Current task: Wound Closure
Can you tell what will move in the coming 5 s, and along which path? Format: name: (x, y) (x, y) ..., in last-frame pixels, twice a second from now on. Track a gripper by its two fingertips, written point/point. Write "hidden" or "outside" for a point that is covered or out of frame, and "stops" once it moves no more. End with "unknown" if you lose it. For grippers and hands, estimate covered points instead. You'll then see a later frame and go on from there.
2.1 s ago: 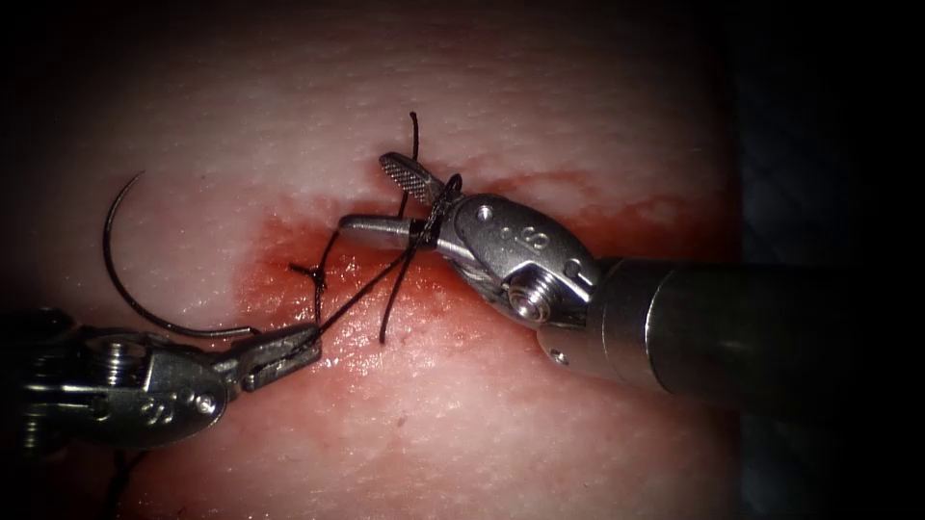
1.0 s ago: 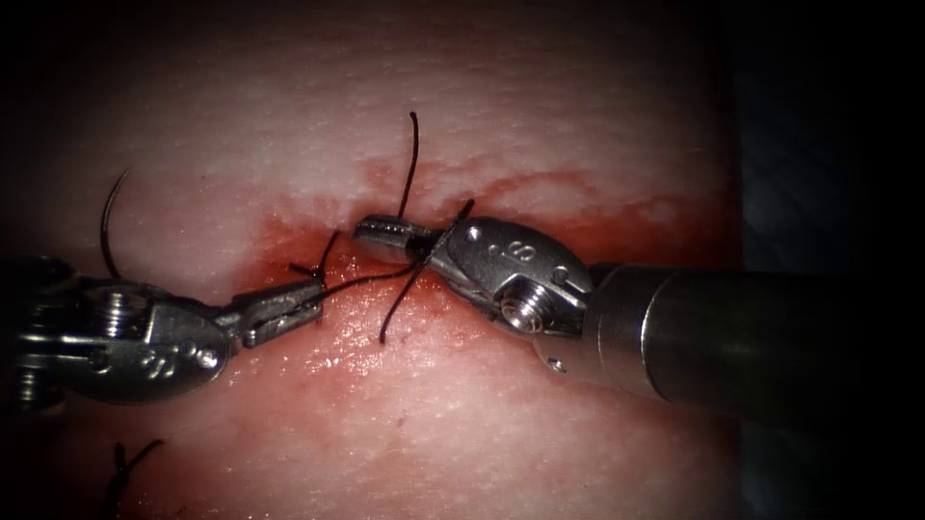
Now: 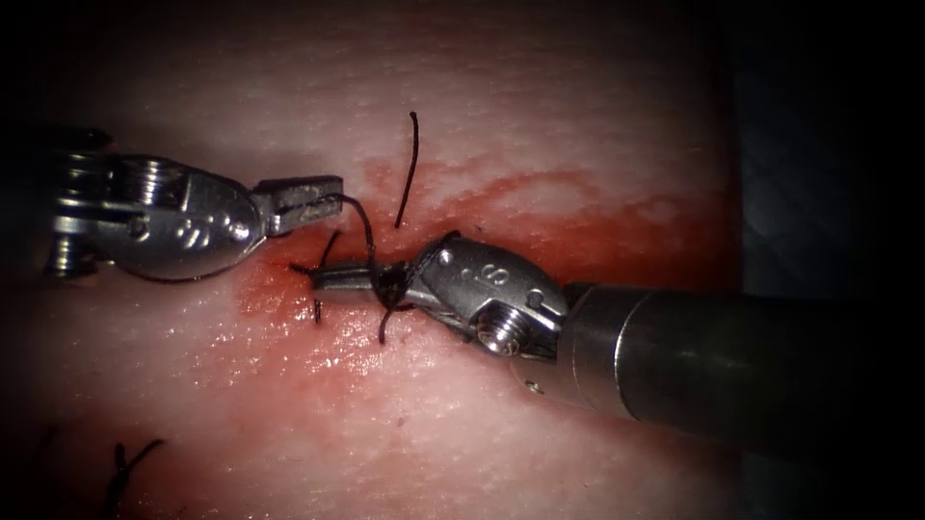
black suture thread: (386, 251) (385, 256) (383, 261) (382, 261) (381, 260) (383, 264) (387, 272) (403, 267) (412, 244) (415, 231) (417, 219)
left gripper: (341, 183)/(341, 204) (339, 204)/(340, 224) (337, 225)/(338, 244) (347, 253)/(347, 272) (359, 283)/(358, 300) (366, 302)/(365, 320) (370, 315)/(370, 332) (396, 292)/(396, 309) (423, 256)/(423, 269) (427, 233)/(427, 247) (430, 211)/(430, 225)
right gripper: (312, 283)/(314, 273) (300, 296)/(302, 284) (289, 308)/(291, 295) (284, 294)/(295, 259) (281, 273)/(302, 210) (294, 263)/(326, 199) (317, 260)/(360, 212) (357, 243)/(405, 204) (366, 208)/(425, 169) (367, 186)/(425, 150) (368, 165)/(425, 130)

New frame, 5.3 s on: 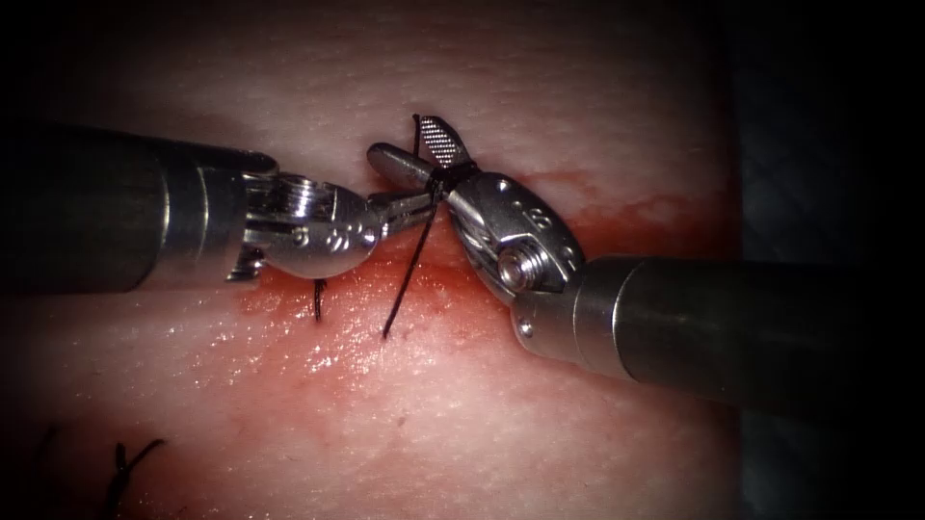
curved suture needle: hidden hidden hidden hidden hidden (165, 251) (160, 239) (157, 232) (261, 203) (392, 168) (468, 149)
black suture thread: (419, 211) (419, 208) (419, 211) (417, 218) (411, 230) (396, 246) (379, 251) (371, 248) (375, 234) (382, 217) (385, 206)
left gripper: (432, 198)/(432, 212) (434, 196)/(435, 211) (435, 201)/(437, 216) (418, 209)/(420, 224) (388, 202)/(390, 218) (375, 162)/(375, 181) (383, 117)/(381, 136) (394, 88)/(391, 107) outside outside outside
right gripper: (369, 152)/(425, 118) (381, 135)/(420, 114) (395, 130)/(417, 118) (404, 142)/(417, 134) (392, 171)/(404, 163) (377, 219)/(388, 210) (367, 271)/(379, 262) (360, 292)/(371, 283) (352, 328)/(366, 320) (344, 369)/(360, 362) (336, 398)/(354, 390)

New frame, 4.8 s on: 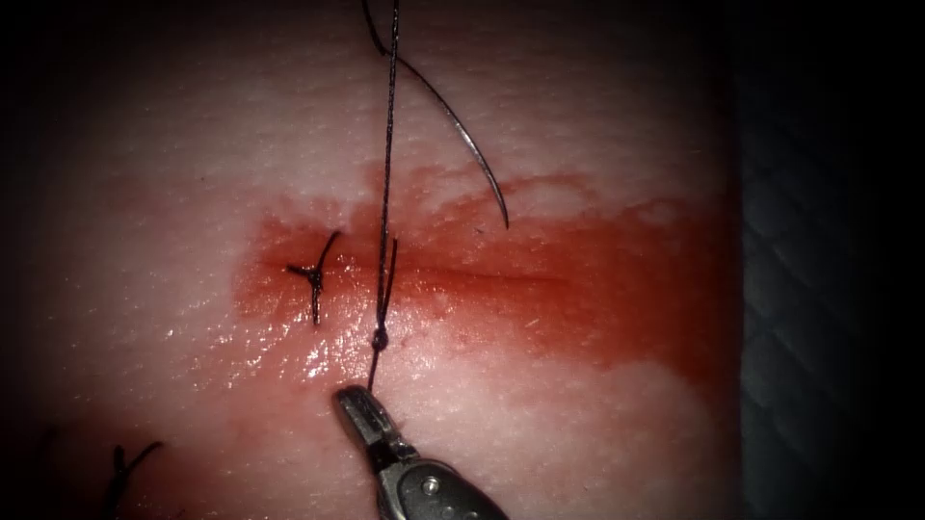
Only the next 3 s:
curved suture needle: (471, 147) (465, 150) (441, 137) (351, 86) (351, 43) (352, 20) (356, 19)

